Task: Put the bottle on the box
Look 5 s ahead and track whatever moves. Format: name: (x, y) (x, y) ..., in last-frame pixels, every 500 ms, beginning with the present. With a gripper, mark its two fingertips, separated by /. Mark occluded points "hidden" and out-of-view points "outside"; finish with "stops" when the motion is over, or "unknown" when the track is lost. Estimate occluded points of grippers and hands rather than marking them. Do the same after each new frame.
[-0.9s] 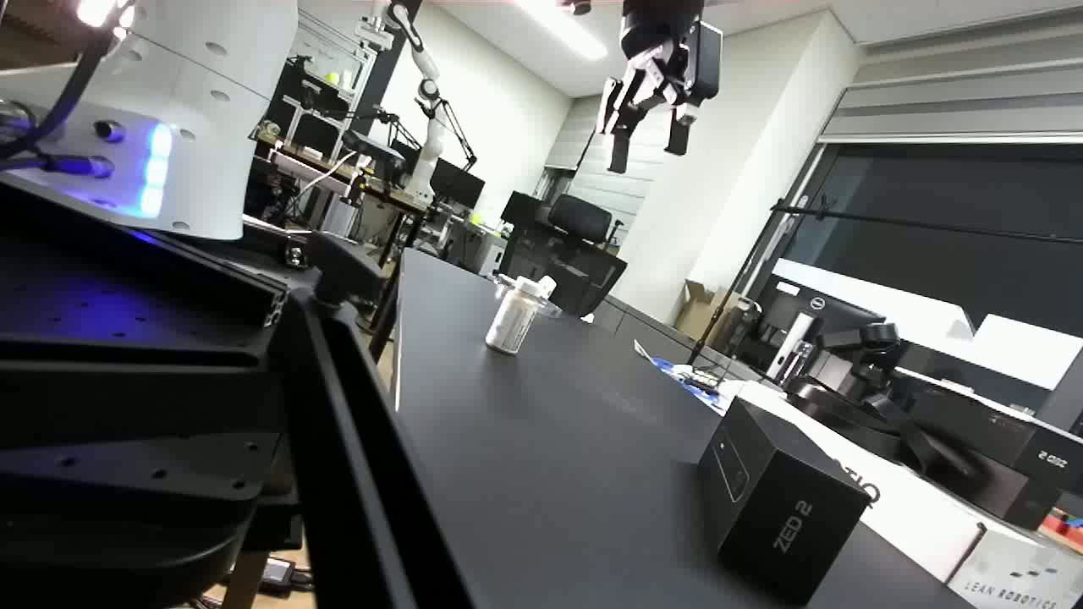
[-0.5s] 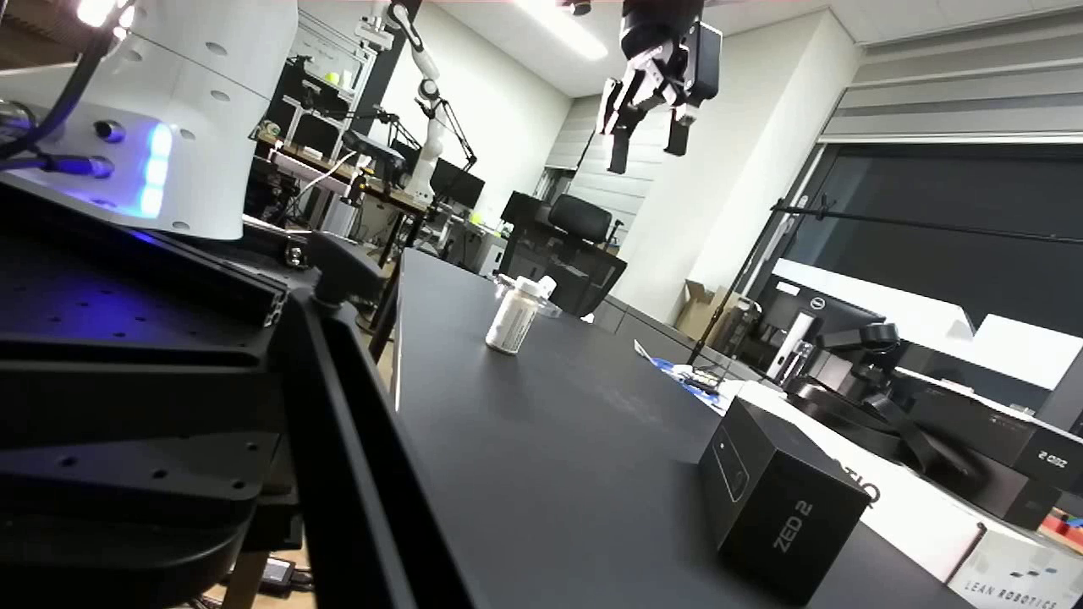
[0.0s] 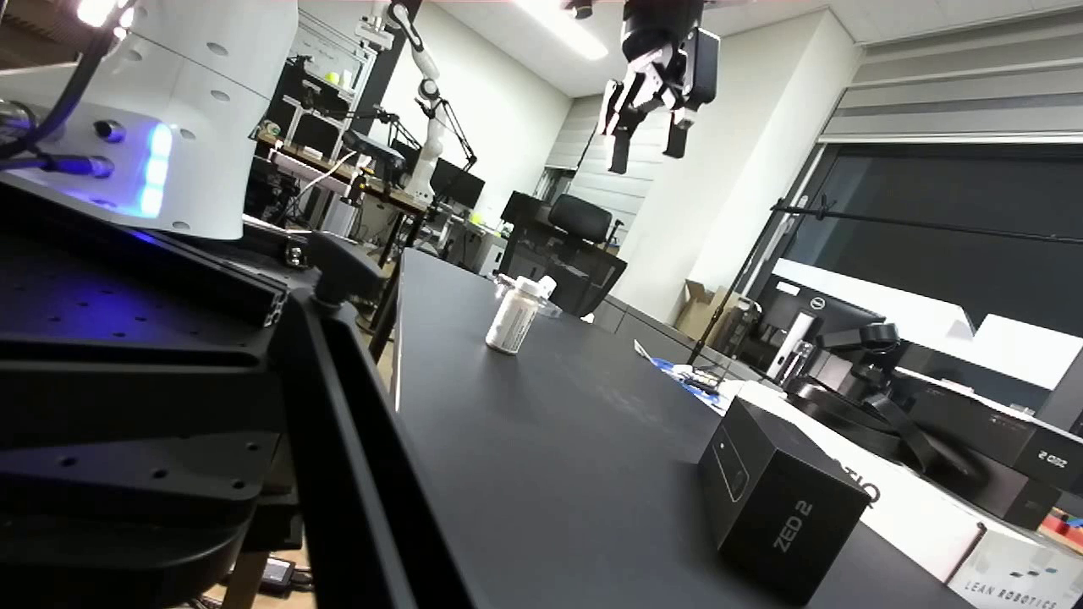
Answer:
white plastic bottle: (513, 316) (513, 316) (513, 316) (513, 316) (513, 316) (513, 316) (522, 315) (567, 312) (643, 318) (699, 339) (735, 350)
gripper: (673, 156)/(621, 172) (626, 174)/(587, 172) (564, 220)/(531, 212) (541, 258)/(511, 245) (541, 281)/(513, 266) (544, 289)/(518, 274) (538, 295)/(526, 287) (589, 290)/(578, 283) (666, 293)/(651, 287) (726, 311)/(708, 305) (767, 322)/(747, 315)

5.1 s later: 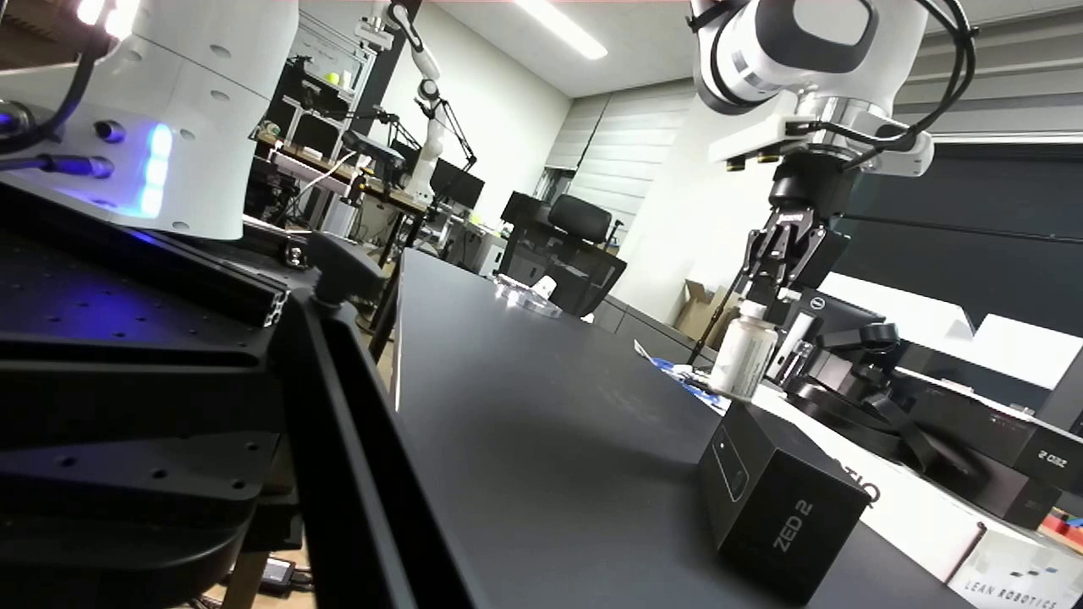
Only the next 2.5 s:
white plastic bottle: (743, 352) (764, 361) (781, 369) stops
gripper: (774, 322)/(754, 316) (797, 332)/(775, 325) (818, 340)/(795, 333) (835, 343)/(795, 332) (881, 324)/(822, 312) (888, 316)/(825, 304)

